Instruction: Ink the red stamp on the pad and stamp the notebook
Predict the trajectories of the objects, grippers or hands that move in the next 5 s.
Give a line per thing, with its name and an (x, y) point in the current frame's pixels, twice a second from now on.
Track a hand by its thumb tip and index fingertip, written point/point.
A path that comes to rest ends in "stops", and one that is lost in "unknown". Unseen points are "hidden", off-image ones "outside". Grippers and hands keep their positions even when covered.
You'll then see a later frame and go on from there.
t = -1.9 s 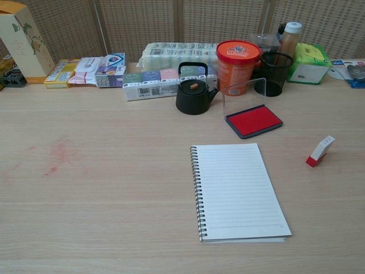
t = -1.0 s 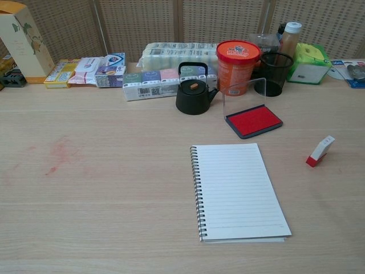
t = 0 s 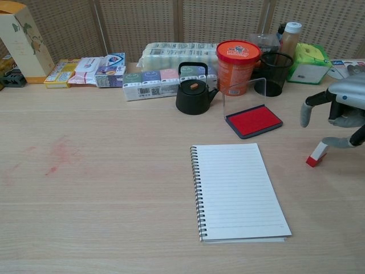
red and white stamp: (320, 151) (320, 151) (320, 151) (320, 151) (320, 151) (320, 151) (321, 151) (321, 150) (314, 138) (296, 118) (270, 101)
grey robot hand: (324, 140)/(304, 125) (328, 142)/(311, 130) (331, 145)/(311, 131) (333, 148)/(313, 134) (332, 150)/(313, 137) (330, 150)/(314, 139) (328, 150)/(318, 142) (327, 149)/(321, 142) (320, 137)/(314, 130) (301, 115)/(295, 107) (274, 98)/(269, 91)

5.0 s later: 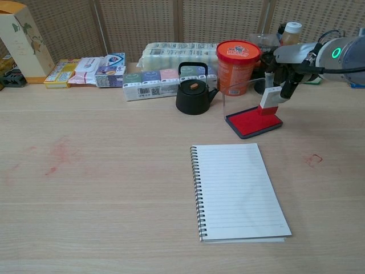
red and white stamp: (270, 101) (259, 104) (248, 104) (246, 114) (251, 115) (248, 113) (250, 115) (244, 134) (237, 148) (238, 154) (238, 155)
grey robot hand: (274, 98)/(269, 91) (264, 102)/(261, 94) (253, 103)/(250, 95) (250, 112)/(246, 104) (255, 114)/(252, 106) (252, 111)/(249, 104) (254, 113)/(249, 105) (248, 134)/(242, 124) (242, 148)/(234, 138) (242, 154)/(236, 144) (243, 155)/(237, 145)

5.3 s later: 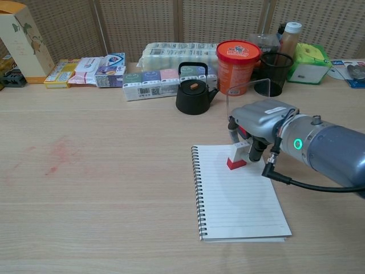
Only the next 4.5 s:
red and white stamp: (238, 155) (239, 156) (241, 154) (271, 131) (319, 96) (343, 101) (339, 118) (334, 127) (332, 133) (331, 136)
grey robot hand: (243, 156)/(237, 145) (243, 157)/(237, 146) (245, 154)/(239, 143) (275, 131)/(270, 120) (322, 95)/(319, 84) (348, 100)/(344, 90) (344, 117)/(340, 108) (339, 126)/(335, 117) (336, 132)/(331, 122) (335, 132)/(326, 119)

